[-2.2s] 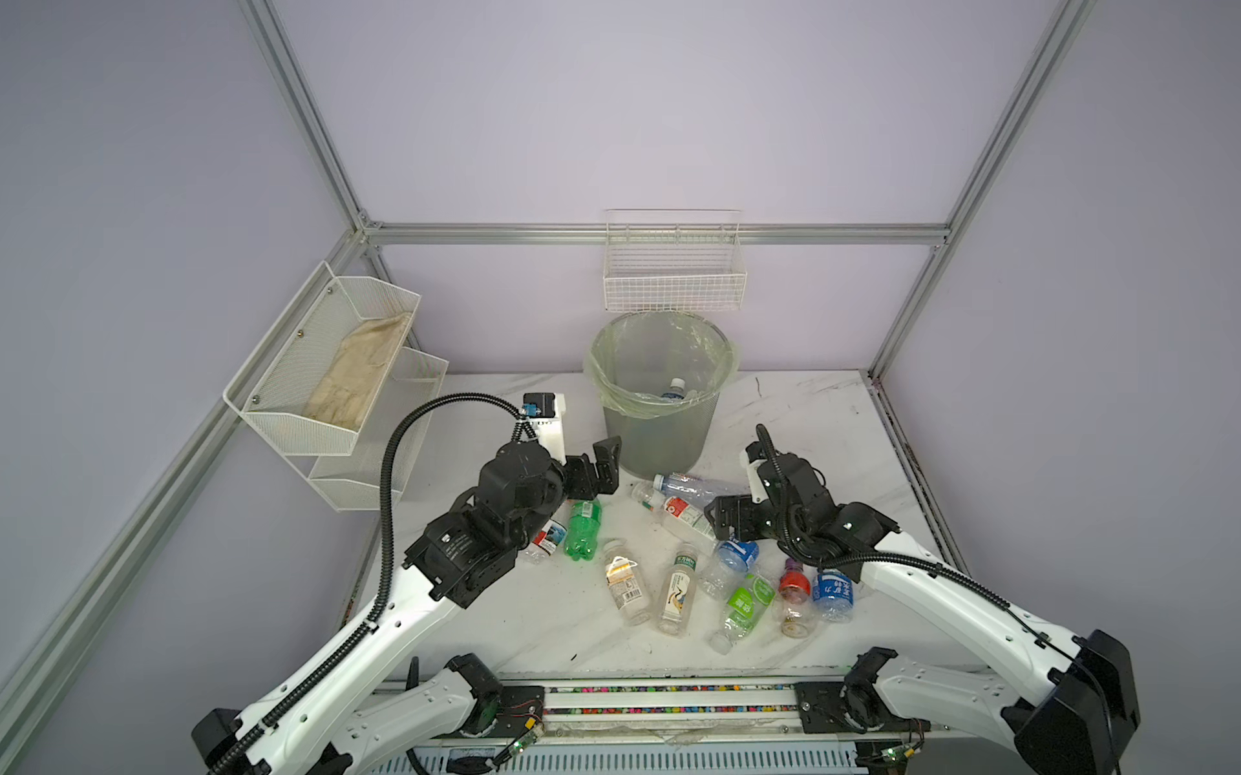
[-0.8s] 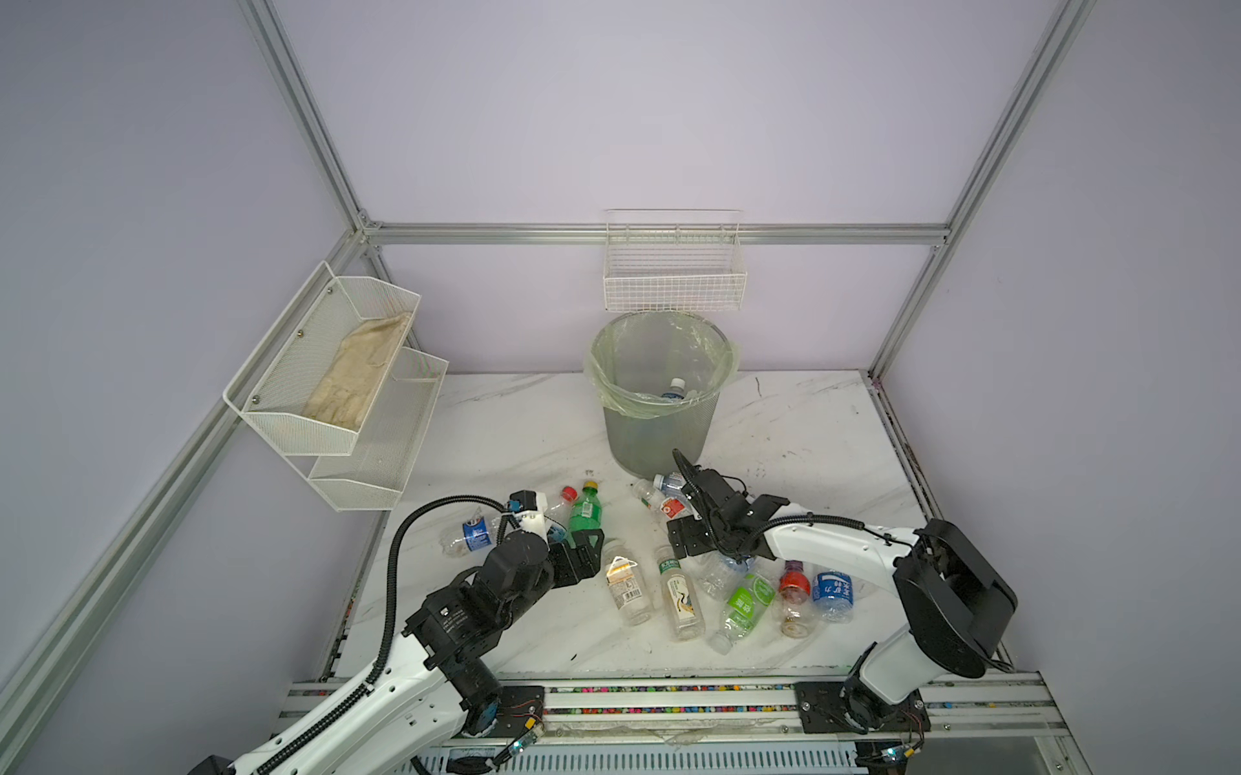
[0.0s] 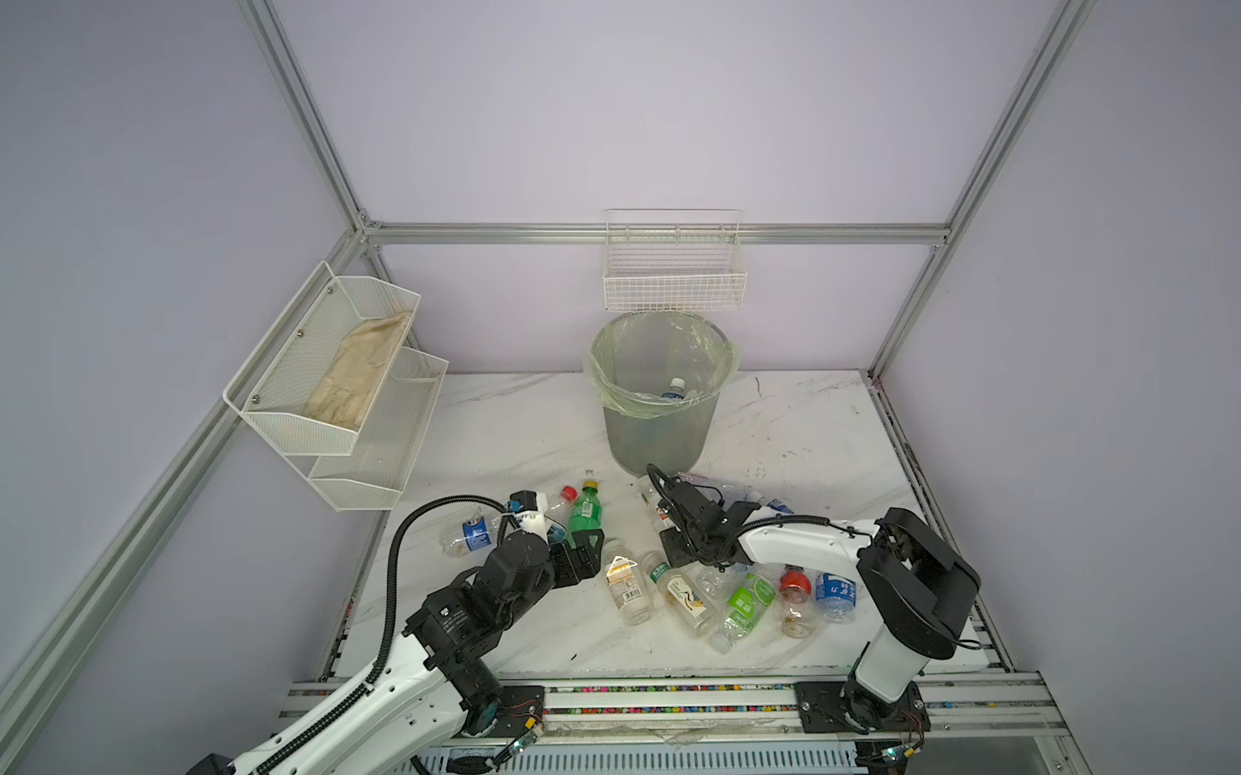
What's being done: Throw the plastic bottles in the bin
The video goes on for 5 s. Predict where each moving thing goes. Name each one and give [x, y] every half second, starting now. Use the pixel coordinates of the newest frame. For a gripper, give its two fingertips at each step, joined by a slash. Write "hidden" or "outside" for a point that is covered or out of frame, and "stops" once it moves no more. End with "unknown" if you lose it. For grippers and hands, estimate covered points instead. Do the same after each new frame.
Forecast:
clear bottle with red and white label: [665, 513] [663, 500] [715, 472] [764, 445] [761, 440] [749, 419] [701, 364] hidden hidden hidden hidden
robot's right gripper: [666, 547]/[691, 537] [664, 535]/[690, 525] [668, 527]/[693, 515] [741, 488]/[766, 477] [738, 483]/[764, 475] [725, 462]/[755, 455] [683, 410]/[717, 402] [653, 346]/[685, 341] [682, 345]/[739, 337] [689, 373]/[744, 364] [698, 438]/[747, 429]

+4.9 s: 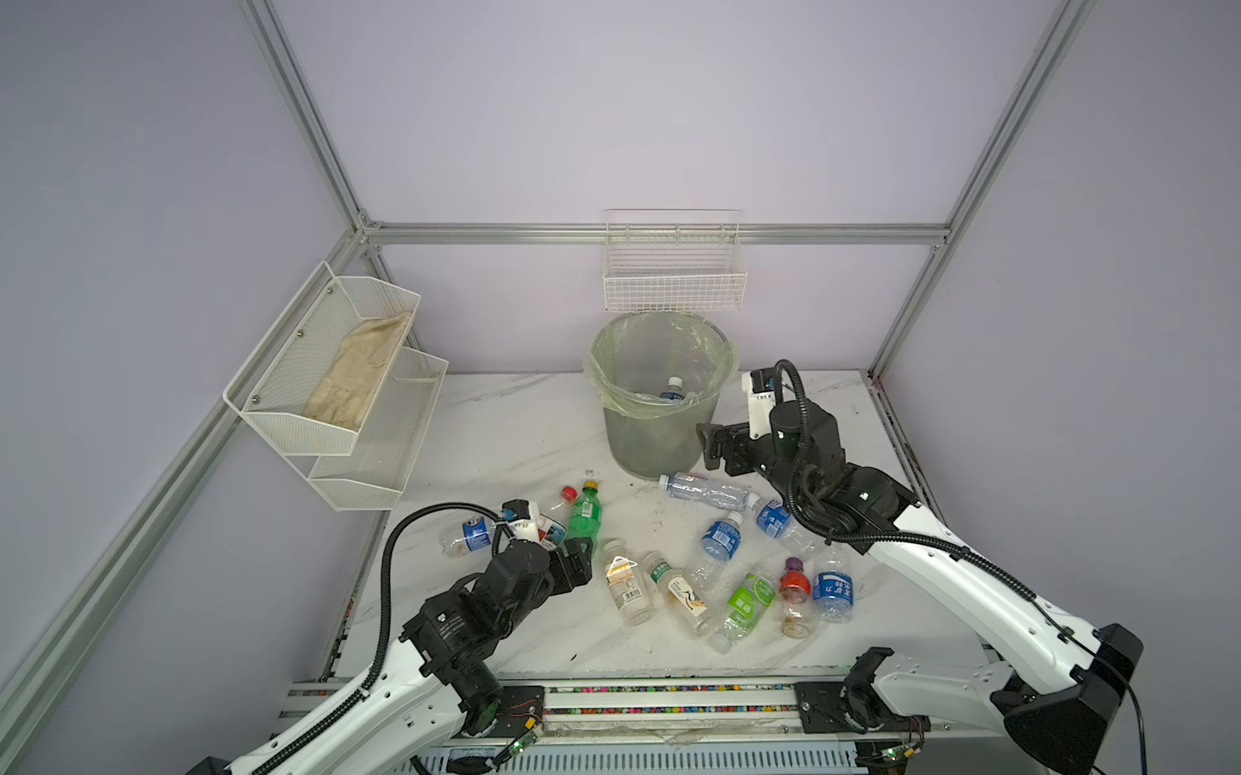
blue-label bottle with blue cap: [477, 533] hidden [477, 533] [479, 535] [482, 533] [486, 531] [481, 520] [503, 472] [519, 460] [520, 460] [520, 442]
robot's left gripper: [546, 553]/[590, 543] [490, 548]/[540, 526] [462, 545]/[505, 513] [455, 526]/[498, 497] [453, 530]/[495, 499] [468, 532]/[506, 500] [471, 539]/[511, 508] [467, 517]/[508, 488] [491, 476]/[530, 452] [510, 473]/[541, 456] [511, 448]/[528, 438]
robot's right gripper: [697, 427]/[748, 418] [714, 464]/[762, 458] [722, 475]/[769, 470] [725, 476]/[771, 471] [729, 484]/[774, 480] [723, 489]/[768, 485] stops

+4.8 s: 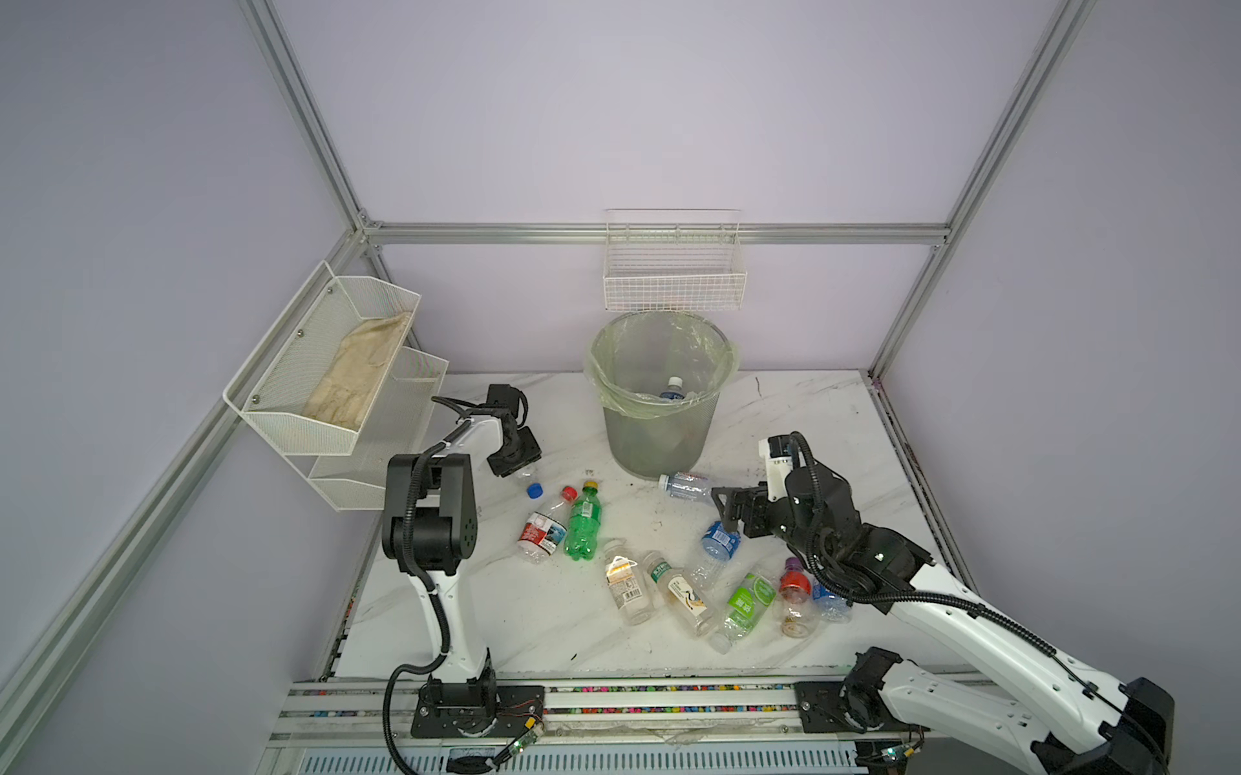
blue-label bottle with blue cap: [520, 461] [520, 393] [506, 300] [564, 311] [605, 335] [640, 364] [663, 383] stops
robot's left gripper: [515, 467]/[533, 457] [511, 386]/[530, 376] [510, 280]/[533, 282] [563, 288]/[585, 292] [623, 302]/[645, 309] [650, 297]/[702, 306] [609, 268]/[670, 278] [584, 322]/[645, 334] [566, 390]/[622, 398] [560, 423]/[614, 430] [555, 432]/[609, 438]
robot's right gripper: [713, 492]/[758, 486] [720, 487]/[764, 484] [730, 488]/[772, 487] [733, 491]/[775, 489] [732, 491]/[774, 489] [740, 494]/[782, 493] [734, 499]/[776, 497] [720, 504]/[762, 504] [736, 507]/[783, 519] [753, 530]/[801, 550] [774, 551]/[815, 578]

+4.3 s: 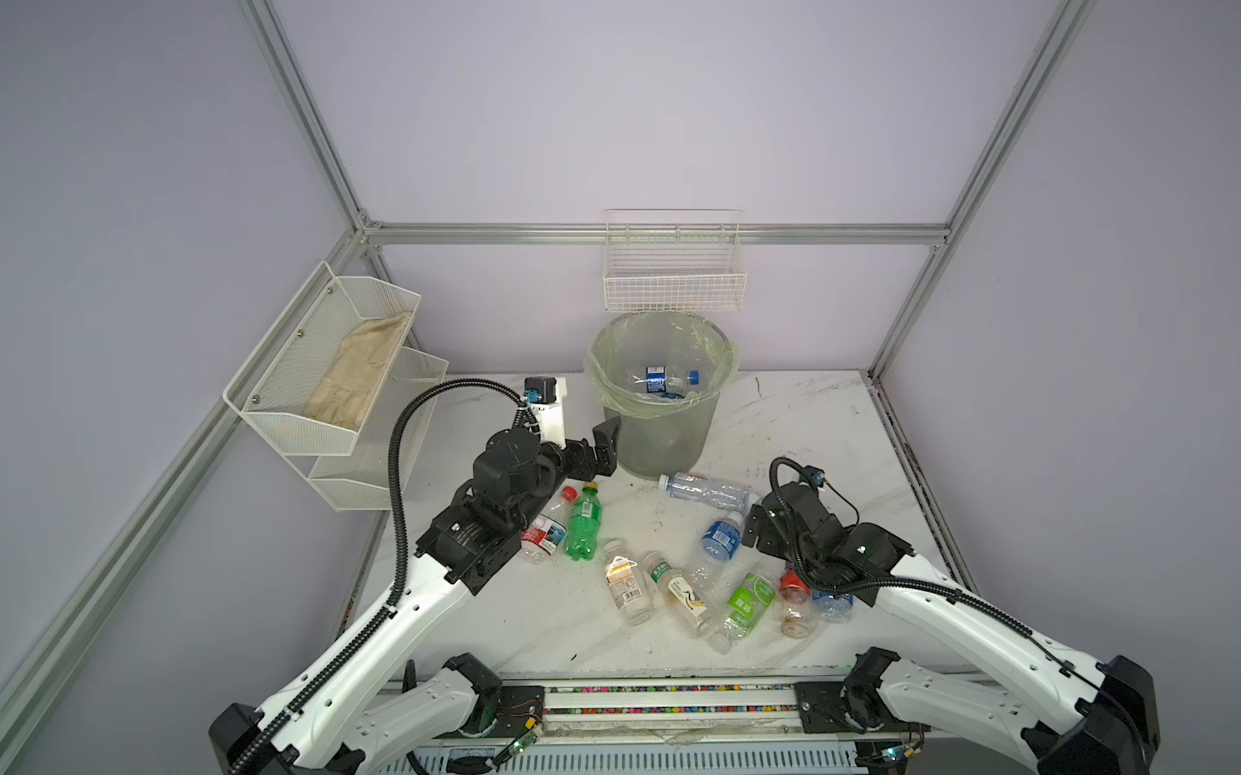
red-label bottle with purple cap: [795, 599] [796, 599] [796, 600] [797, 601] [789, 617] [779, 624] [756, 614] [740, 608] [742, 584] [749, 547] [751, 511]
clear bottle with lime label: [745, 608] [745, 608] [745, 608] [745, 608] [742, 610] [738, 610] [716, 599] [699, 590] stops
blue-label bottle with white cap: [714, 550] [714, 550] [714, 550] [714, 550] [714, 550] [714, 549] [703, 536] [694, 522] stops
robot's left gripper: [564, 413]/[618, 420] [557, 429]/[611, 435] [547, 435]/[602, 439] [545, 441]/[599, 445] [541, 443]/[596, 446] [534, 447]/[589, 450] [528, 448]/[584, 450] [523, 451]/[580, 453] [522, 451]/[579, 453] [518, 457]/[575, 459] [516, 471]/[571, 471]
robot's right gripper: [748, 520]/[797, 536] [774, 546]/[817, 574] [768, 563]/[809, 586] [771, 571]/[810, 595] [756, 595]/[799, 616] [755, 598]/[793, 620] [736, 588]/[769, 612] [723, 589]/[754, 611] [731, 586]/[752, 603] [738, 540]/[758, 557] [730, 480]/[750, 487]

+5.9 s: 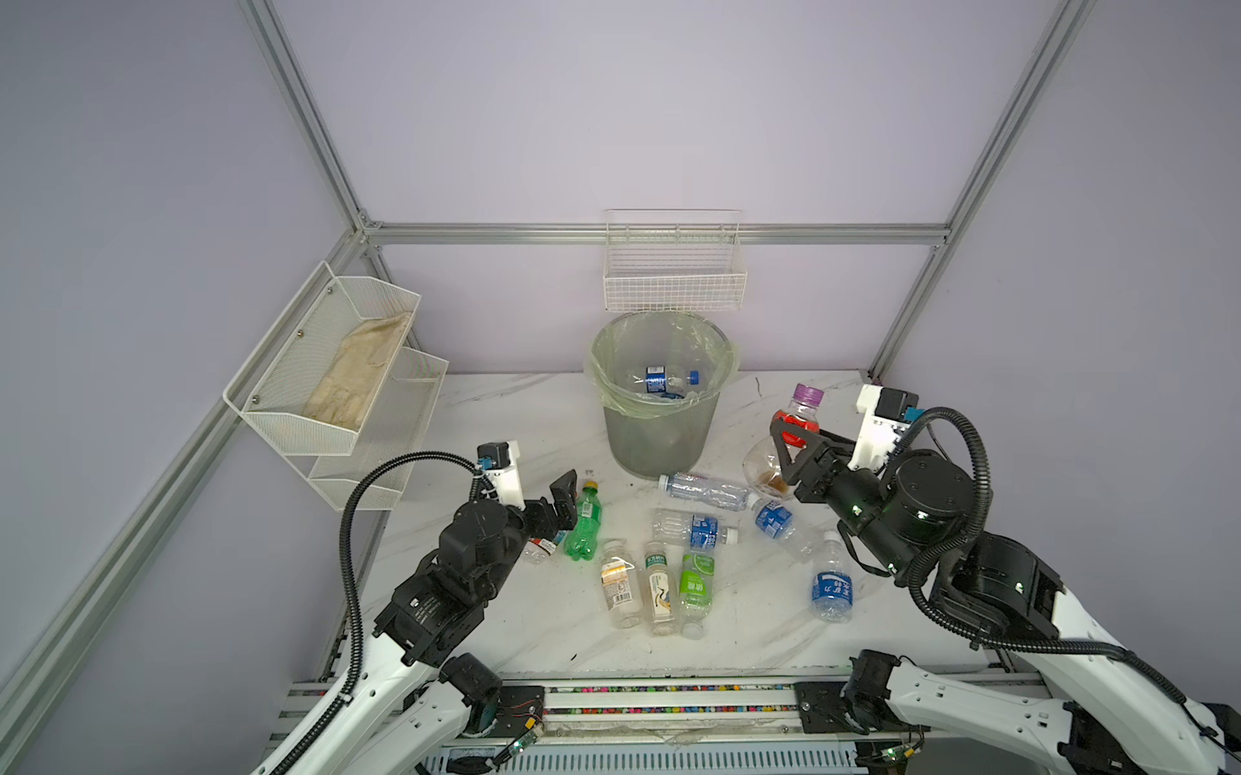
red-label bottle with purple cap: [783, 442] [731, 355] [650, 372] [659, 387] stops
robot's left gripper: [519, 474]/[573, 473] [519, 481]/[572, 481] [512, 492]/[565, 491] [522, 492]/[575, 490] [534, 496]/[586, 493] [545, 505]/[596, 502] [555, 516]/[605, 513] [557, 526]/[606, 523] [558, 526]/[604, 523] [566, 528]/[607, 525] [573, 532]/[604, 530]
robot's right gripper: [772, 425]/[796, 428] [718, 338]/[748, 343] [657, 348]/[710, 350] [710, 351]/[765, 355] [740, 398]/[793, 404] [733, 433]/[784, 440] [729, 476]/[773, 484] [727, 481]/[766, 489] stops

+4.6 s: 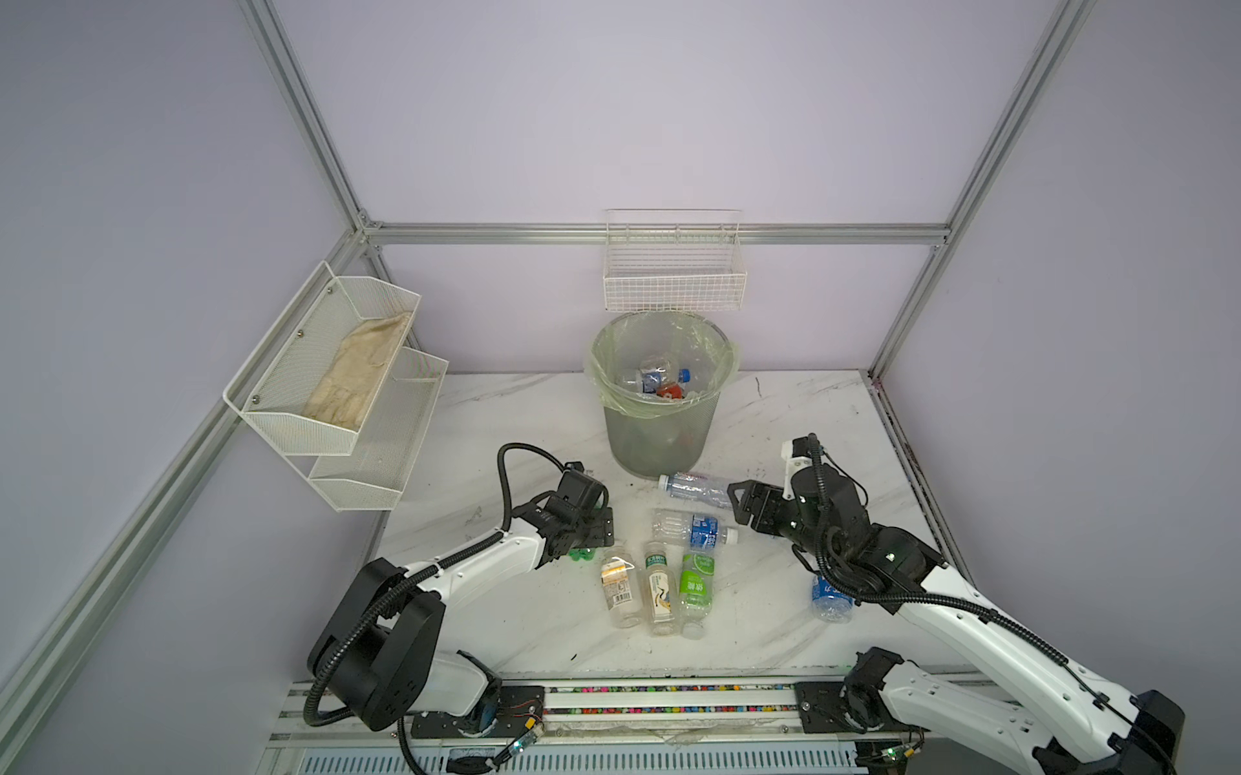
green soda bottle with yellow cap: [584, 523] [587, 523] [584, 509] [580, 493] [576, 478] [581, 449] [564, 431] [557, 411] [631, 371] [624, 376] [622, 376]
robot's left gripper: [566, 527]/[607, 525] [574, 532]/[603, 530] [576, 527]/[599, 525] [573, 518]/[595, 516] [565, 496]/[587, 494] [570, 465]/[592, 466] [550, 447]/[571, 451] [550, 434]/[571, 437] [606, 339]/[661, 344] [579, 338]/[638, 342] [554, 388]/[612, 390]

